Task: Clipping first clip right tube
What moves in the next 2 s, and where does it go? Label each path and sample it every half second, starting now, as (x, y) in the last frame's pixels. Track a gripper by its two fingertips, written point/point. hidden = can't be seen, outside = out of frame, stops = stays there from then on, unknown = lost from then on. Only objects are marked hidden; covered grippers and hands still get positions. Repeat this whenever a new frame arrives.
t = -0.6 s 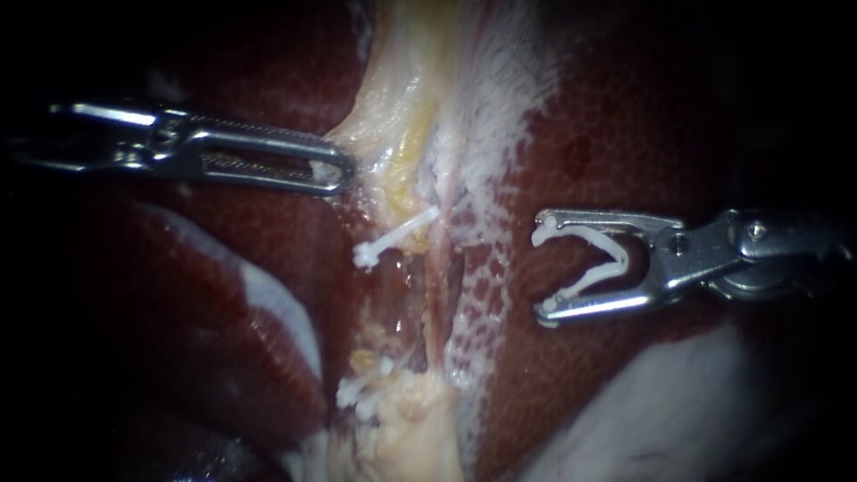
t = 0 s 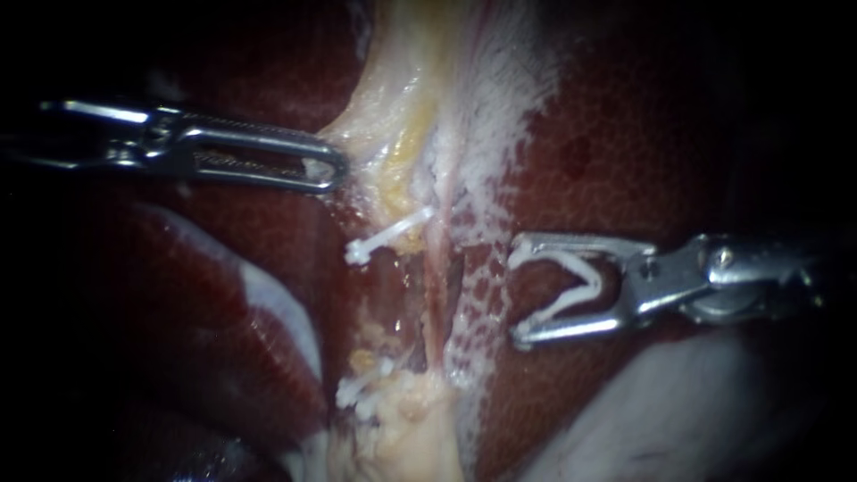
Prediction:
white V-shaped surgical clip: (560, 285) (507, 308) (454, 330) (433, 366) (428, 378)
pale gallbladder tissue: (403, 114) (390, 108) (377, 102) stops
left gripper: (347, 171)/(341, 162) (321, 157)/(316, 147) (294, 142)/(290, 132) stops
right gripper: (513, 244)/(514, 340) (464, 269)/(461, 359) (414, 294)/(407, 378) (396, 334)/(382, 414) (392, 347)/(376, 423)

